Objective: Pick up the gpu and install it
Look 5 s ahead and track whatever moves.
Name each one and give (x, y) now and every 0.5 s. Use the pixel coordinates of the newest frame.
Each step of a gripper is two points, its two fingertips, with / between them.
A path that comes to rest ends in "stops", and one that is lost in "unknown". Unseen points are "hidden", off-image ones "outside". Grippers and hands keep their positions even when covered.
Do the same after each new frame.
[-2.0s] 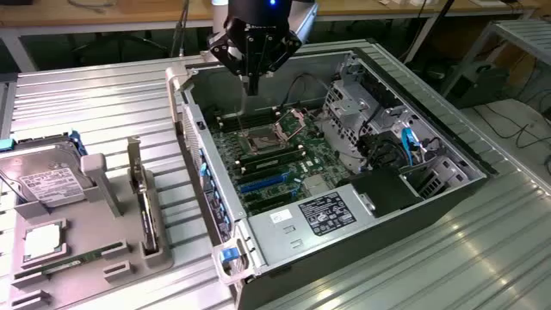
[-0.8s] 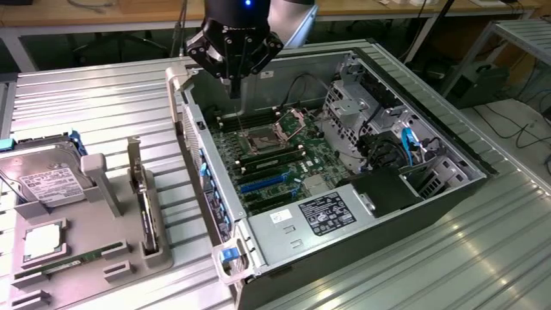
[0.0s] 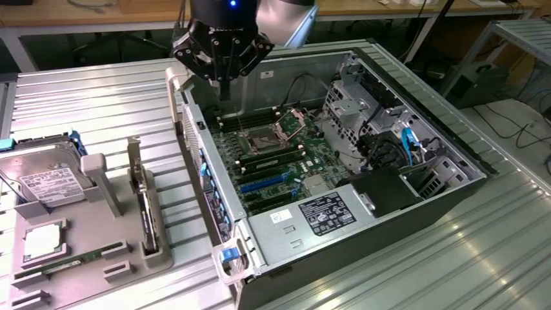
gripper: (225, 96)/(225, 96) (215, 98)/(214, 98) (208, 99)/(207, 100) (201, 101)/(201, 101) (194, 102)/(193, 102) (187, 103)/(186, 103) (178, 105)/(178, 105) (169, 108)/(169, 108) (167, 113)/(166, 113) (167, 122)/(167, 123) (160, 129)/(159, 129)

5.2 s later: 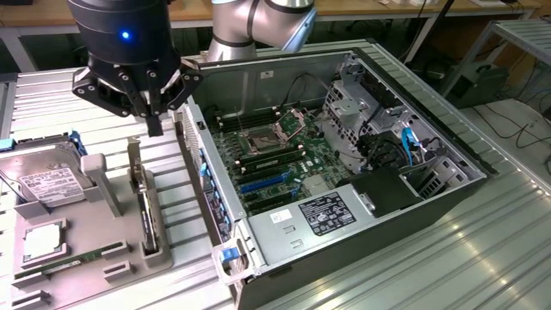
gripper: (157, 131)/(156, 131) (154, 134)/(154, 135) (148, 140)/(148, 140) (144, 142)/(143, 142) (141, 143)/(141, 143) (134, 146)/(133, 146) (124, 154)/(123, 154) (117, 160)/(116, 160) stops

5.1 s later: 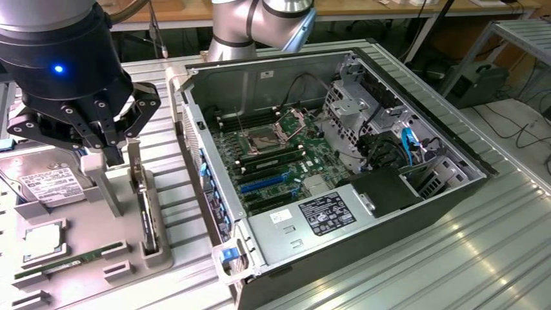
gripper: (116, 160)/(116, 160) (116, 160)/(116, 160) (116, 160)/(116, 160) (119, 159)/(113, 161) (128, 156)/(103, 163) (136, 154)/(95, 164) (136, 154)/(95, 164) (135, 155)/(94, 165) (139, 155)/(91, 168) (140, 160)/(93, 172) (142, 165)/(96, 177)

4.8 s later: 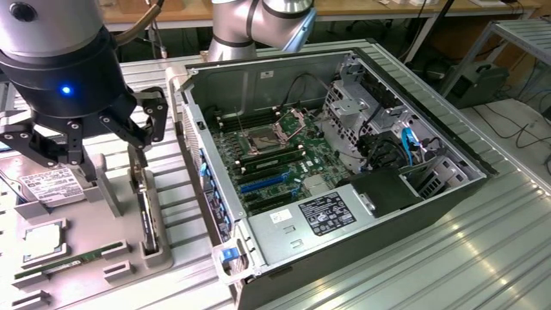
gripper: (141, 163)/(95, 175) (148, 166)/(103, 178) (151, 171)/(107, 181) (153, 176)/(110, 184) (153, 180)/(110, 186) (156, 183)/(114, 189) (157, 185)/(116, 195) (157, 186)/(117, 198) (157, 188)/(119, 199) (158, 192)/(120, 203) (159, 195)/(121, 207)

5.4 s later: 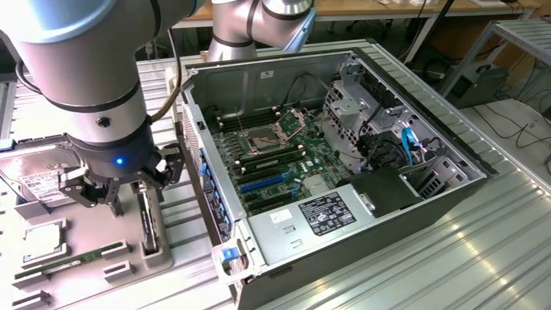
gripper: (159, 198)/(122, 209) (160, 201)/(123, 212) (161, 204)/(125, 215) (161, 204)/(126, 215) (161, 205)/(127, 215) (162, 206)/(128, 216) (162, 208)/(129, 217) (163, 210)/(129, 219) (163, 210)/(129, 219) (158, 212)/(135, 218) (156, 212)/(137, 218)

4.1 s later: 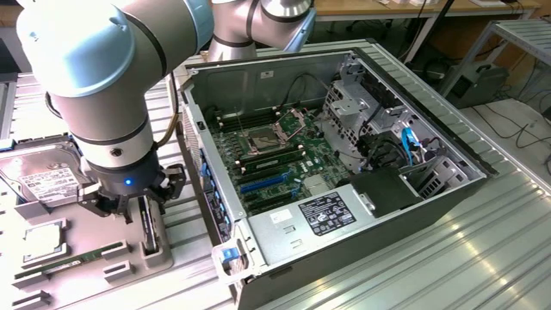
gripper: (163, 210)/(129, 219) (156, 212)/(137, 218) (156, 212)/(137, 218) stops

